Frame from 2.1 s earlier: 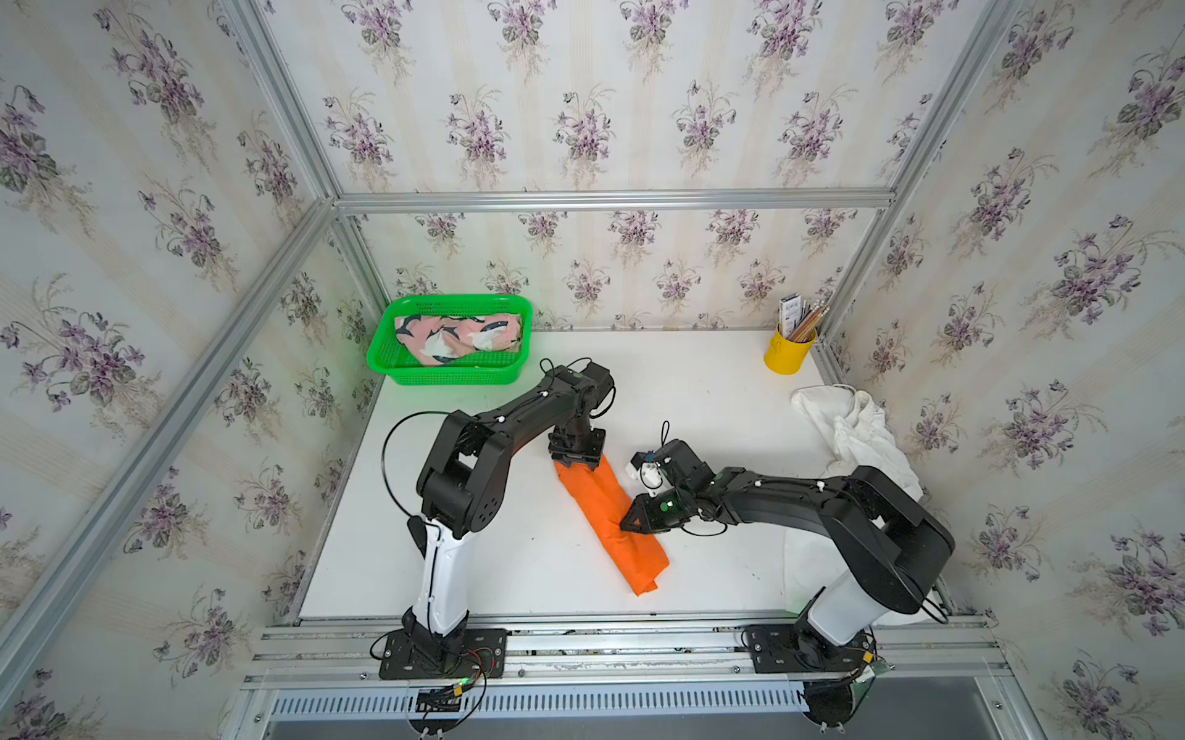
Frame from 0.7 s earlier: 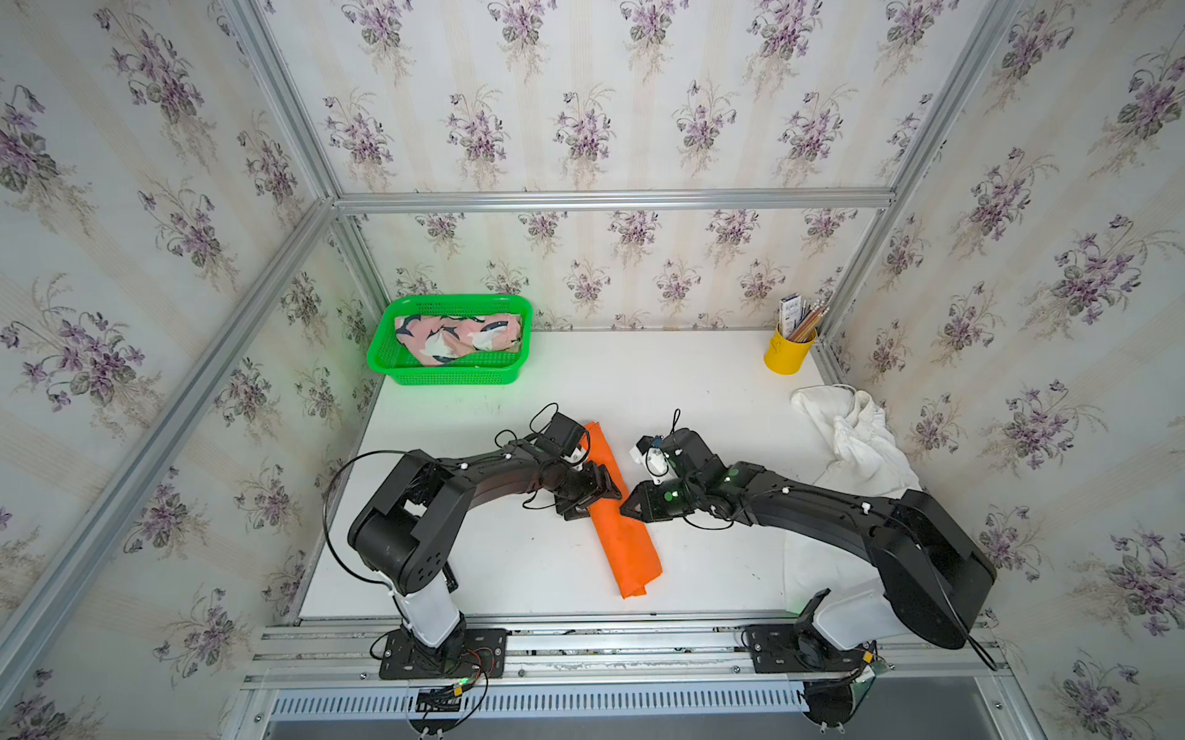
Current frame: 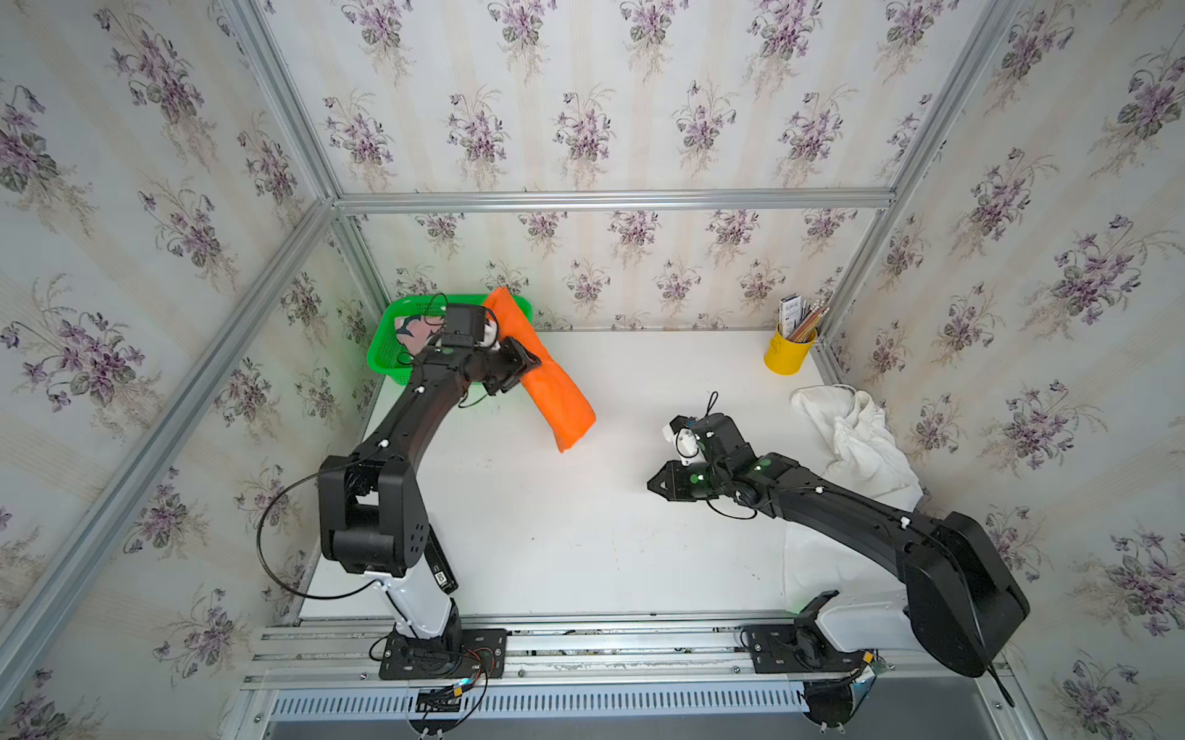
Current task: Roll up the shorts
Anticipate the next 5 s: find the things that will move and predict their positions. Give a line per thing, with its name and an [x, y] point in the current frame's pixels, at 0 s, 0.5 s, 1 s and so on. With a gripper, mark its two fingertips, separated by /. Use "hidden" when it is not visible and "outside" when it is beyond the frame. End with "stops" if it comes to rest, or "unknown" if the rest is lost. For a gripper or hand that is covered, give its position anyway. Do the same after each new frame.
orange rolled shorts: [541, 370] [471, 320] [456, 304] [455, 306] [455, 315] [457, 323] stops
robot's left gripper: [528, 372]/[539, 360] [463, 324]/[465, 308] [459, 305]/[457, 290] [444, 270]/[444, 253] [462, 324]/[461, 307] [464, 331]/[461, 300] [469, 365]/[465, 327] [507, 366]/[532, 332] [538, 434]/[571, 410] [545, 422]/[579, 400] [539, 420]/[575, 400]
robot's right gripper: [648, 485]/[654, 485] [644, 491]/[649, 492] [638, 493]/[643, 494] [637, 492]/[642, 492] [636, 496]/[641, 497] [636, 492]/[641, 492] [643, 466]/[648, 466] [761, 394]/[803, 408] [808, 414]/[835, 419] [817, 412]/[854, 421] [809, 401]/[812, 402]

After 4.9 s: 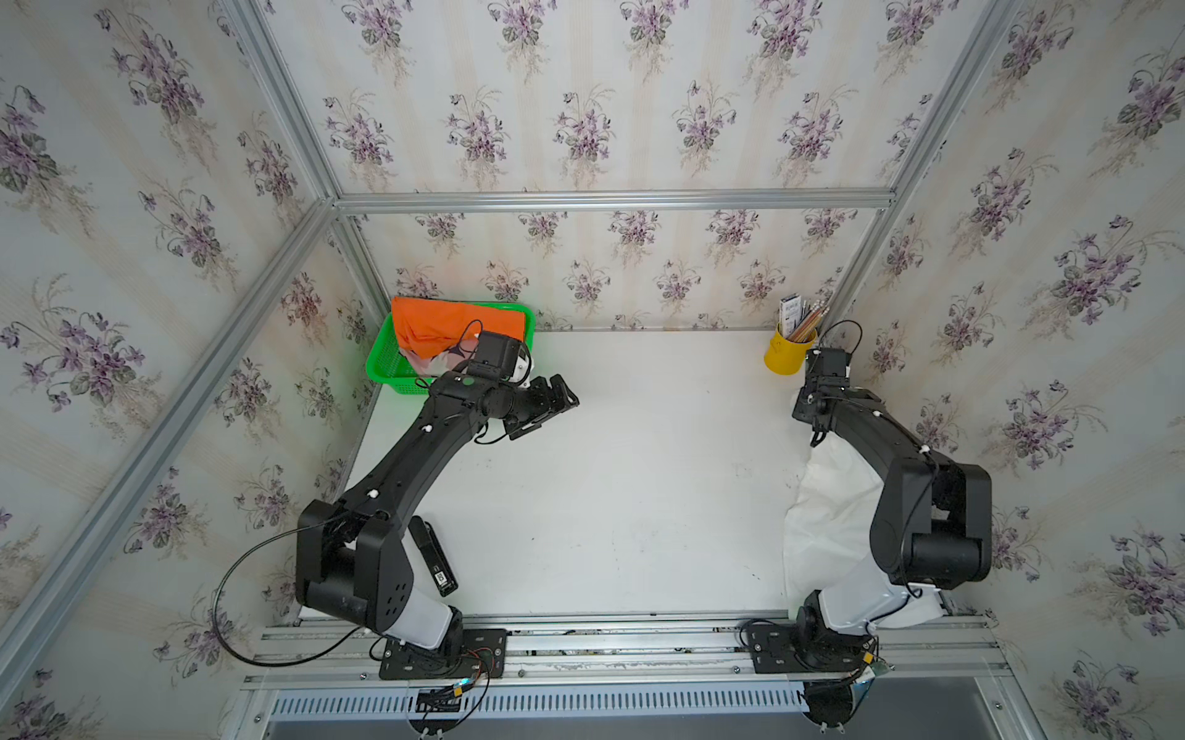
white shorts: [852, 509] [750, 488] [639, 463] [641, 466] [644, 458] [655, 421] [685, 388] [660, 416] [607, 464] stops
robot's left gripper: [543, 421]/[577, 401] [509, 414]/[550, 398] [519, 443]/[556, 433] [561, 478]/[601, 497] [588, 487]/[605, 496] [554, 422]/[570, 429] [540, 376]/[573, 390] [451, 419]/[498, 416] [466, 468]/[505, 458] [503, 453]/[539, 446] [537, 443]/[543, 442]
robot's right gripper: [824, 411]/[828, 412] [642, 366]/[644, 365] [647, 425]/[650, 424] [651, 415]/[654, 415] [648, 406]/[651, 405] [661, 369]/[664, 368] [771, 210]/[776, 208] [530, 322]/[540, 316] [591, 413]/[612, 406] [668, 456]/[694, 457] [683, 446]/[685, 446]

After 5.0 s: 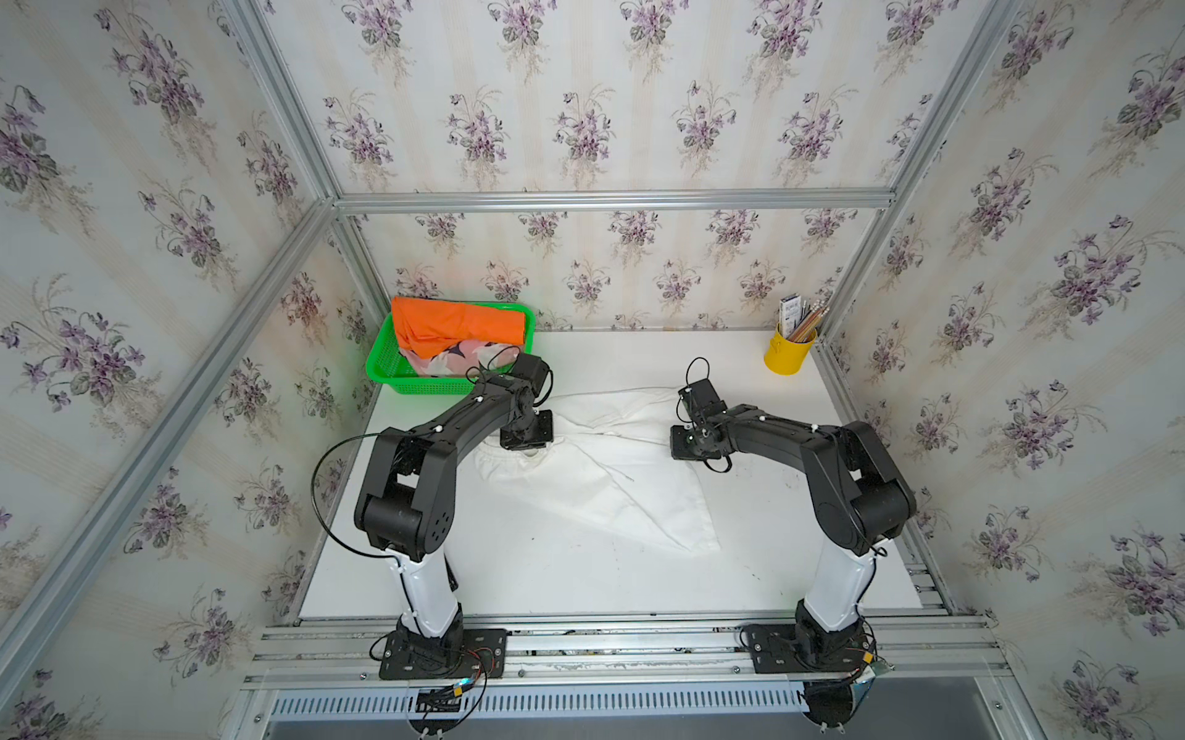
white shorts: [605, 462] [643, 429] [643, 469] [643, 472] [640, 463] [635, 450] [634, 469] [633, 494] [633, 494] [641, 481] [654, 446]
robot's left gripper: [534, 445]/[542, 444] [539, 460]/[540, 460] [491, 499]/[520, 496] [517, 432]/[545, 423] [534, 431]/[547, 426] [524, 395]/[526, 394] [510, 420]/[513, 419] [495, 482]/[521, 473] [526, 492]/[552, 486] [532, 522]/[558, 517] [533, 479]/[563, 472]
robot's right gripper: [678, 449]/[683, 449] [727, 420]/[729, 420] [726, 420]/[742, 423] [700, 358]/[722, 362] [686, 357]/[697, 359] [709, 293]/[710, 294] [731, 355]/[733, 355] [755, 460]/[772, 468] [709, 463]/[724, 470] [693, 463]/[708, 469] [720, 425]/[736, 432]

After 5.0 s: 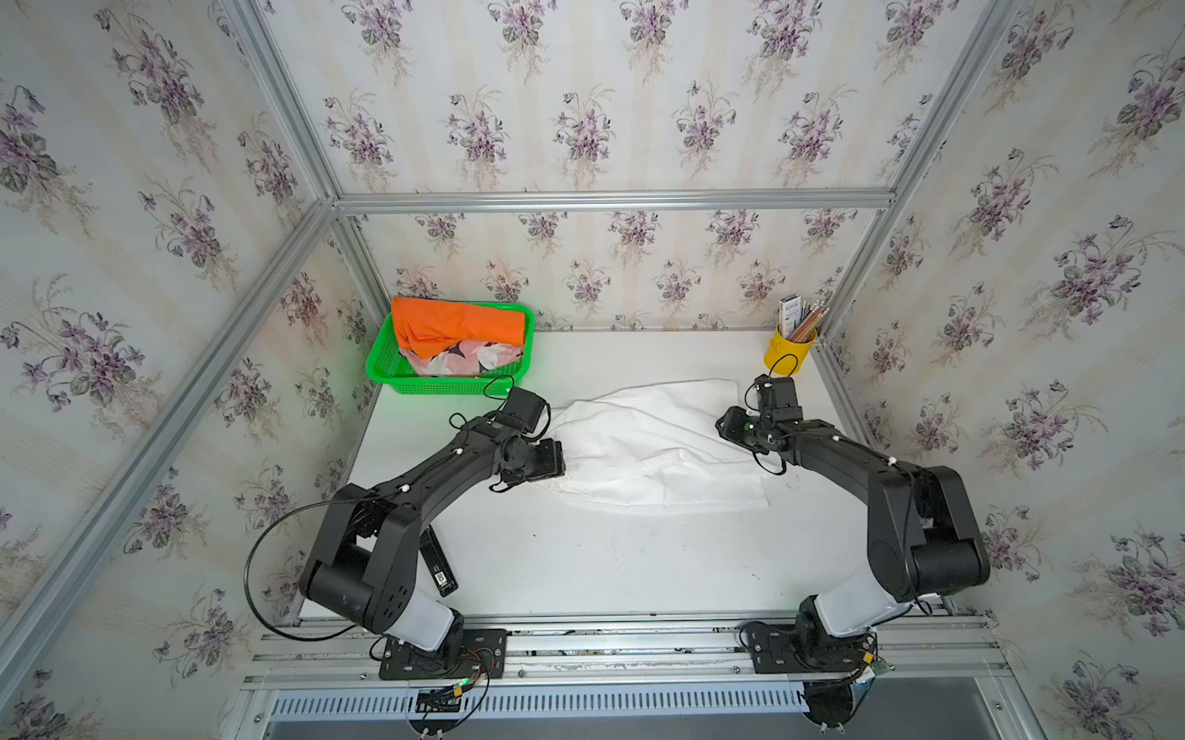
white shorts: [654, 446] [652, 446] [652, 445] [654, 444] [654, 444] [654, 444] [654, 444] [647, 446] [646, 458] [638, 462] [630, 465]
robot's left gripper: [534, 475]/[564, 468] [543, 484]/[561, 475] [536, 469]/[556, 461] [545, 455]/[547, 454] [543, 456]/[544, 456] [542, 456]/[543, 456] [541, 454]/[542, 454] [523, 429]/[524, 429] [519, 493]/[532, 487] [530, 438]/[544, 435] [544, 483]/[557, 482]
robot's right gripper: [718, 424]/[734, 431] [728, 444]/[744, 451] [733, 448]/[748, 454] [757, 464]/[778, 477] [756, 452]/[774, 471] [751, 457]/[761, 482] [767, 460]/[770, 472] [778, 438]/[779, 440] [766, 507]/[767, 511] [716, 450]/[727, 460] [673, 428]/[681, 432]

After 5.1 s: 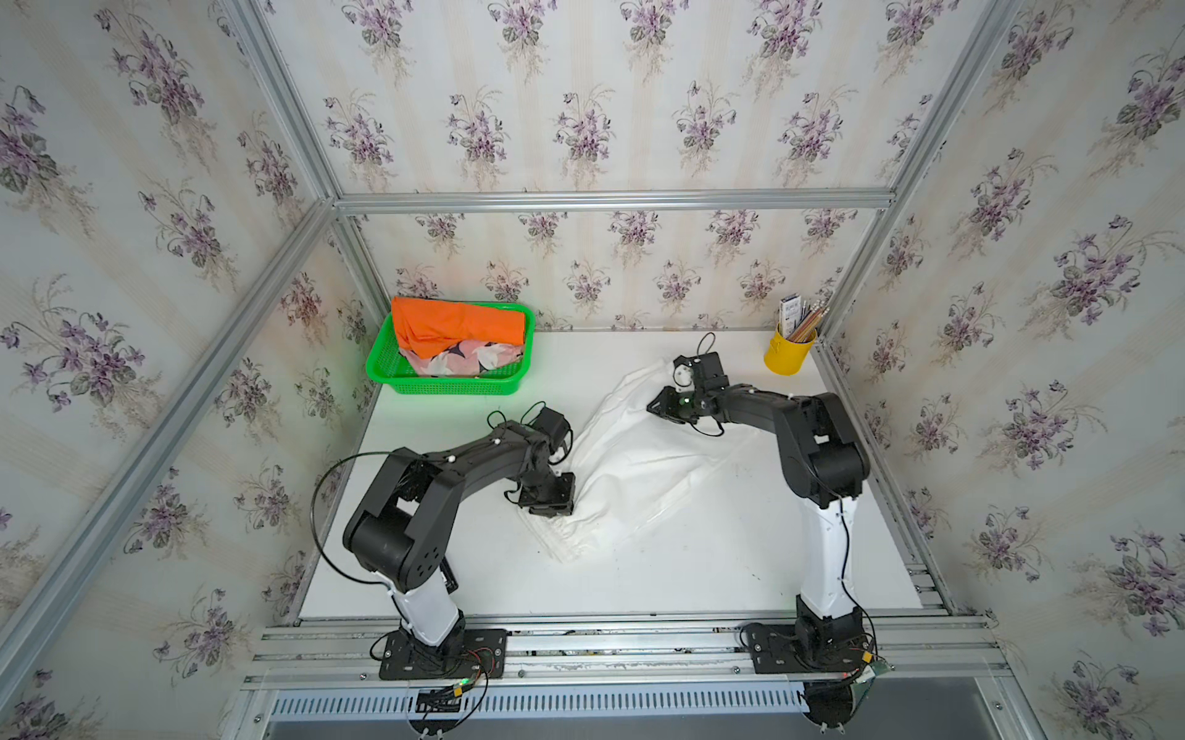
white shorts: [628, 466] [626, 469] [624, 464] [605, 448] [606, 441] [607, 437] [607, 431] [606, 428] [604, 429] [604, 434] [600, 444]
robot's left gripper: [557, 515]/[573, 514] [567, 509]/[595, 509] [561, 566]/[595, 567] [583, 553]/[590, 552] [561, 543]/[593, 536] [576, 524]/[580, 522] [579, 513]/[583, 511] [577, 512]/[581, 509] [573, 511]/[578, 508] [567, 488]/[573, 486] [563, 537]/[573, 536]
robot's right gripper: [647, 408]/[654, 411] [621, 441]/[627, 441] [629, 500]/[635, 500] [631, 470]/[644, 465] [641, 481]/[659, 471] [617, 544]/[632, 512] [591, 549]/[609, 502] [595, 522]/[613, 485] [612, 510]/[614, 506] [608, 528]/[609, 525] [595, 544]/[596, 541]

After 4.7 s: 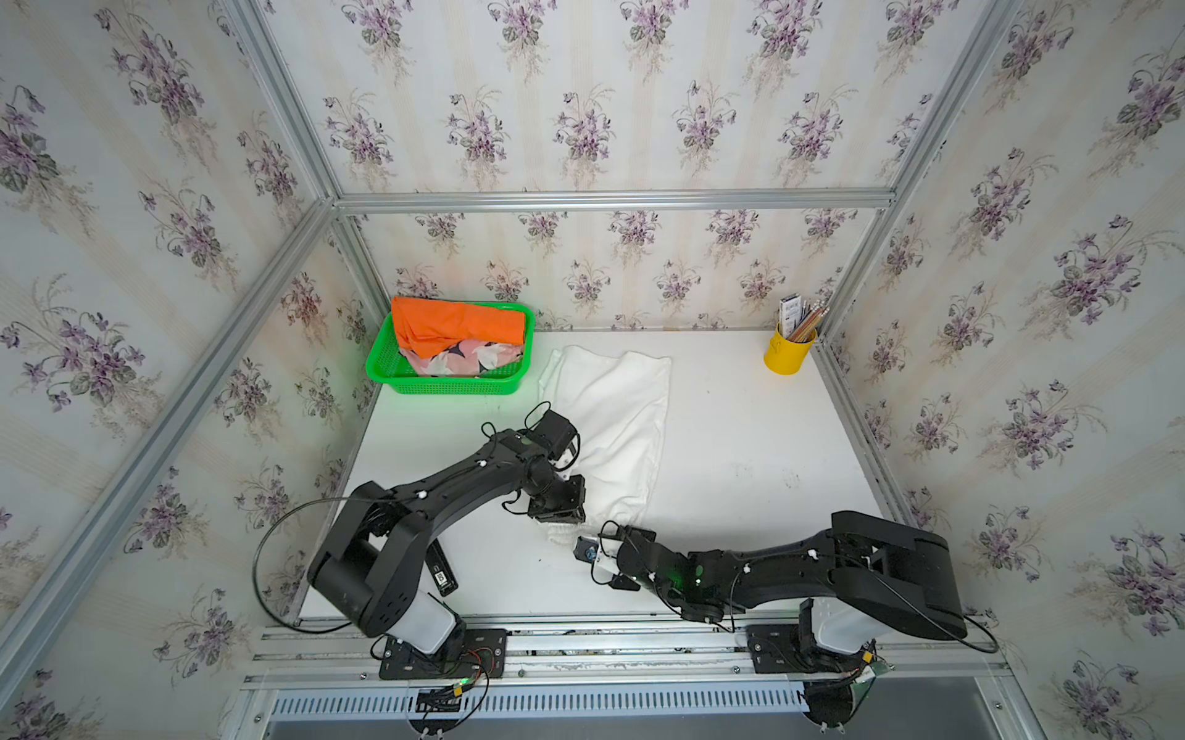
robot's left gripper: [579, 520]/[585, 519] [546, 522]/[564, 521] [520, 505]/[551, 503] [539, 495]/[556, 494] [554, 512]/[558, 511] [537, 494]/[558, 494] [555, 526]/[570, 527] [554, 523]/[571, 524] [532, 547]/[567, 528] [562, 518]/[573, 508] [561, 515]/[568, 510]
robot's right gripper: [600, 539]/[601, 535] [590, 537]/[591, 534] [582, 509]/[583, 508] [592, 515]/[593, 515] [603, 523]/[605, 523] [605, 523]/[607, 523] [614, 505]/[624, 502] [606, 519]/[607, 519] [605, 524]/[606, 524] [606, 520]/[607, 519] [595, 543]/[608, 516]

